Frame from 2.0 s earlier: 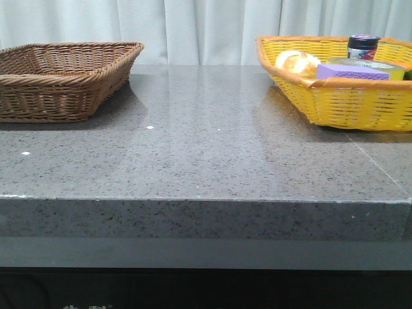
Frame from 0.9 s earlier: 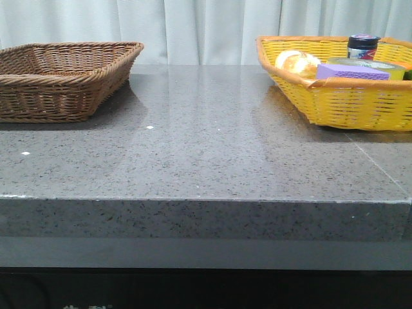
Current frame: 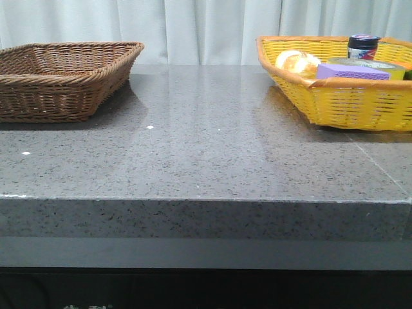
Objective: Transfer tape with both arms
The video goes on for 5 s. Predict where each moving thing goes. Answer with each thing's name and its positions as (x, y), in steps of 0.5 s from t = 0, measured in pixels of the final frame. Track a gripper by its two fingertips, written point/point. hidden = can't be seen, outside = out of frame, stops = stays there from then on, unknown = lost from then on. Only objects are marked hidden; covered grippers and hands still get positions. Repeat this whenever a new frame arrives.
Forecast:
yellow tape roll: (366, 77) (366, 77) (366, 77) (366, 77) (366, 77) (366, 77) (366, 77) (367, 75) (339, 54) (267, 38) (196, 24)
robot's left gripper: outside outside outside outside outside outside/(31, 5) outside outside stops
robot's right gripper: outside outside outside outside outside outside (386, 52)/outside (381, 84)/(398, 87) (389, 46)/(403, 49) outside (215, 27)/(228, 25)

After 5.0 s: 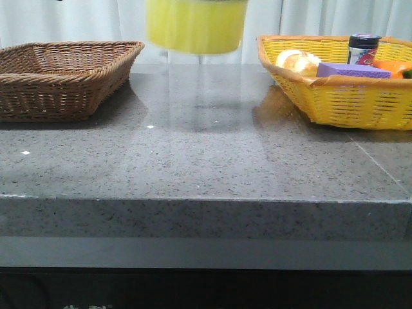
yellow tape roll: (196, 23) (189, 84) (185, 108) (185, 108) (185, 108) (185, 108) (185, 108) (185, 108) (180, 108) (183, 77) (146, 16)
robot's left gripper: outside outside outside outside outside outside (166, 28)/(197, 43) (182, 96)/(210, 108) (192, 111)/(205, 116) (199, 94)/(208, 97) (170, 10)/(179, 12)
robot's right gripper: (215, 26)/(229, 24) (207, 98)/(219, 94) (198, 41)/(226, 35) outside outside outside stops

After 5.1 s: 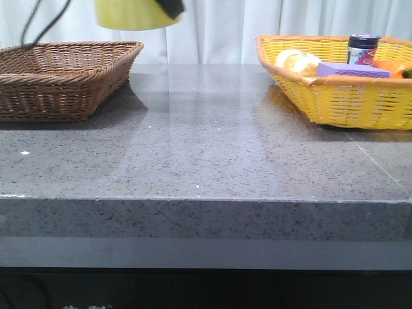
yellow tape roll: (137, 4) (37, 16) (47, 62) (51, 73) stops
robot's left gripper: (150, 7)/(159, 9) (55, 18)/(64, 20) (64, 68)/(74, 69) (56, 55)/(78, 58) outside outside outside outside outside outside outside

